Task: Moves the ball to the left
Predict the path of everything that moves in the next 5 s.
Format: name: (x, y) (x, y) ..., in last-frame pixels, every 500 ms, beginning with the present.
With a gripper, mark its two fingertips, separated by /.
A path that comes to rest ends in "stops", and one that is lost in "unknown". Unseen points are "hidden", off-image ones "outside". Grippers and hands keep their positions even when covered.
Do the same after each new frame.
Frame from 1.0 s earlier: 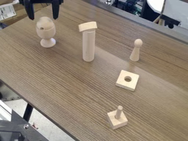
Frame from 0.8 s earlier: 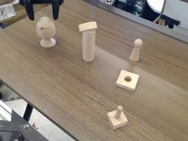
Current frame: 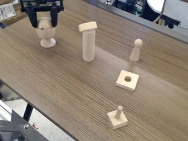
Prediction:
wooden ball: (45, 25) (45, 20) (45, 13) (48, 18) (45, 21) (49, 18) (61, 2) (58, 3) (56, 15) (54, 30) (53, 37)
wooden egg cup: (47, 34) (47, 31) (48, 24) (51, 29) (46, 32) (50, 29) (63, 14) (114, 46) (118, 53) (116, 56) (115, 58)
black robot gripper: (35, 27)/(54, 27) (35, 23)/(54, 22) (35, 16)/(54, 14) (38, 21)/(57, 20) (35, 23)/(54, 24) (39, 20)/(58, 21) (51, 3)/(70, 6) (48, 3)/(68, 6) (46, 15)/(65, 18) (44, 31)/(62, 34) (43, 37)/(61, 40)

